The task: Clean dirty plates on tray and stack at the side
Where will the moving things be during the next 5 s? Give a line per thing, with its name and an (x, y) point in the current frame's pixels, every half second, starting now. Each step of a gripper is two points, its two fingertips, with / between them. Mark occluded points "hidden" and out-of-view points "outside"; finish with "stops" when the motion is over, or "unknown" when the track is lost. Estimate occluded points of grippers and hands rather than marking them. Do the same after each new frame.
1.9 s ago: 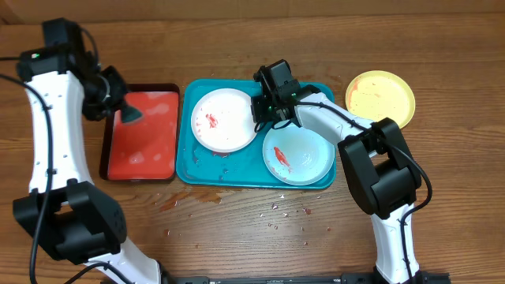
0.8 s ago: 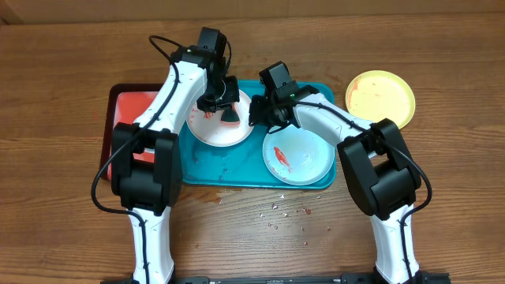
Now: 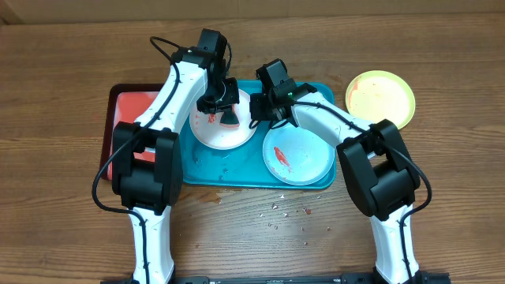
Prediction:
dark green and pink sponge: (229, 117) (228, 121) (221, 119) (204, 121) (208, 110) (220, 114) (199, 111) (163, 99) (139, 95) (131, 101) (122, 107)
white plate: (223, 118) (224, 118) (224, 118) (222, 118) (222, 116) (222, 117) (219, 118) (221, 122) (226, 120) (230, 113) (234, 105)
robot's left gripper: (228, 108)/(229, 107) (227, 114)/(229, 114) (219, 113)/(221, 113) (195, 116)/(196, 116) (210, 105)/(210, 105) (216, 107)/(217, 107) (187, 113)/(187, 113) (165, 80)/(166, 80) (115, 95)/(115, 95) (117, 101)/(117, 101) (117, 101)/(117, 101)
robot's right gripper: (254, 108)/(257, 108) (254, 110)/(256, 110) (255, 112)/(256, 112) (253, 114)/(255, 114) (253, 114)/(254, 114) (253, 113)/(254, 113) (250, 114)/(250, 114) (251, 115)/(251, 115) (260, 98)/(260, 98) (233, 70)/(233, 70) (239, 57)/(239, 57)

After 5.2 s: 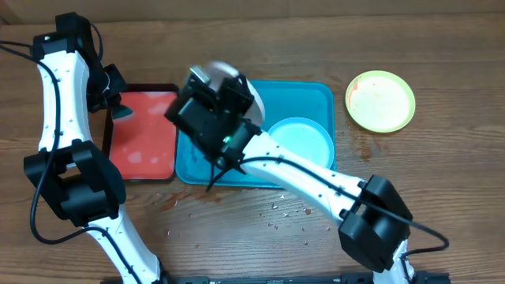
dark green and pink sponge: (119, 109) (119, 109) (119, 109) (119, 109) (119, 109) (119, 109) (119, 109) (124, 107) (144, 103) (204, 98) (230, 107)
white plate: (235, 103) (286, 100) (338, 97) (380, 97) (381, 101) stops
light blue plate: (298, 151) (298, 151) (298, 151) (298, 151) (298, 151) (298, 151) (294, 151) (280, 145) (262, 137) (244, 140) (245, 140)
robot's left gripper: (117, 101)/(117, 101) (117, 101)/(117, 101) (116, 100)/(117, 100) (116, 100)/(117, 100) (116, 100)/(117, 100) (116, 100)/(117, 100) (116, 99)/(116, 99) (116, 99)/(116, 99) (142, 93)/(142, 93) (217, 91)/(217, 91) (233, 98)/(233, 98)
robot's right gripper: (246, 81)/(246, 81) (308, 55)/(308, 55) (405, 93)/(405, 93) (392, 100)/(415, 120) (322, 104)/(348, 109) (301, 129)/(322, 122) (304, 135)/(318, 129) (304, 142)/(313, 139) (287, 128)/(287, 128) (273, 125)/(275, 125) (275, 134)/(278, 134)

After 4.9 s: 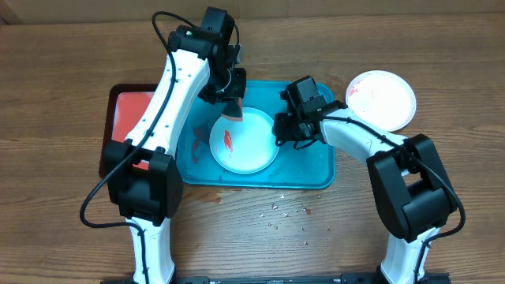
dark green and pink sponge: (232, 107) (230, 110) (243, 116) (255, 119) (254, 119) (253, 119) (251, 120) (249, 121) (226, 118) (226, 120) (242, 124)
light blue plate: (245, 140) (245, 132) (242, 121) (244, 121) (243, 123) stops
robot's left gripper: (235, 99)/(235, 99) (232, 100)/(232, 100) (250, 109)/(250, 109) (251, 113)/(251, 113) (239, 114)/(239, 114) (256, 110)/(257, 110) (246, 112)/(258, 108) (244, 115)/(245, 115) (211, 120)/(211, 120) (236, 111)/(237, 111) (242, 121)/(243, 121)
robot's right gripper: (273, 133)/(279, 133) (275, 128)/(275, 128) (273, 121)/(273, 121) (274, 122)/(274, 122) (280, 123)/(281, 123) (275, 125)/(275, 125) stops

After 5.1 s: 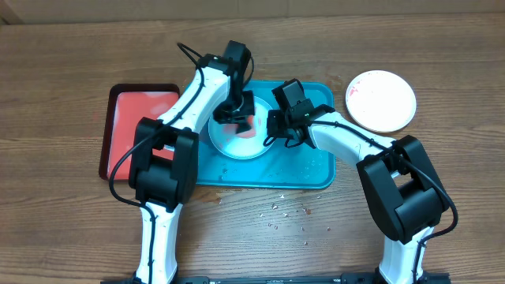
dark green and pink sponge: (244, 125) (205, 126) (182, 126) (159, 126) (148, 126) stops
light blue plate: (242, 127) (242, 121) (243, 109) (244, 98) (248, 97) (255, 104) (283, 100) (354, 71) (386, 94) (385, 97) (382, 99)
robot's left gripper: (236, 121)/(236, 121) (202, 109)/(202, 109) (156, 97)/(156, 96) (140, 121)/(147, 116) (123, 101)/(144, 85) (114, 93)/(146, 70) stops
robot's right gripper: (274, 125)/(274, 125) (273, 125)/(273, 125) (276, 117)/(276, 117) (272, 97)/(272, 97) (264, 73)/(264, 73) (267, 87)/(267, 87) (293, 77)/(293, 77) (390, 80)/(390, 80) (413, 113)/(413, 113) (396, 109)/(420, 127) (389, 111)/(416, 130)

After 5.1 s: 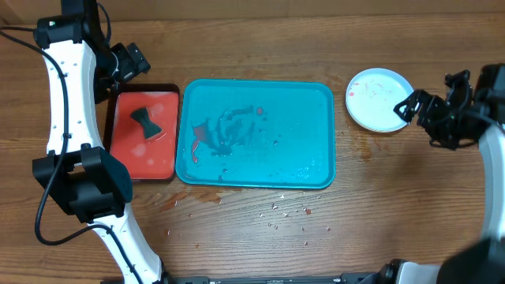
robot's left gripper: (114, 93)/(146, 70) (114, 93)/(146, 70) (114, 93)/(146, 70) (114, 93)/(146, 70) (114, 93)/(146, 70) (114, 93)/(146, 70) (114, 93)/(146, 70) (114, 93)/(146, 70) (114, 93)/(146, 70) (112, 94)/(145, 72) (121, 83)/(157, 64)
robot's right gripper: (390, 113)/(420, 130) (368, 159)/(406, 164) (365, 163)/(403, 166) (352, 166)/(391, 156) (340, 177)/(379, 161) (346, 167)/(388, 152) (354, 162)/(396, 155) stops

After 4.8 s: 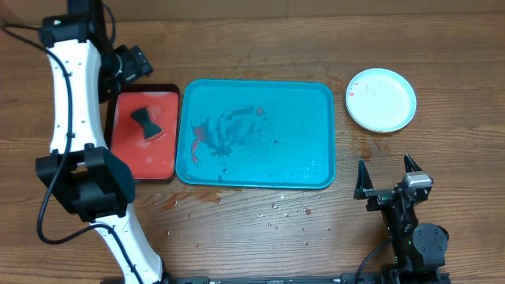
robot's left gripper: (116, 94)/(150, 73) (105, 72)/(147, 51) (119, 110)/(160, 95) (126, 159)/(167, 147) (126, 159)/(167, 152) (131, 158)/(175, 159) (141, 166)/(183, 168) stops

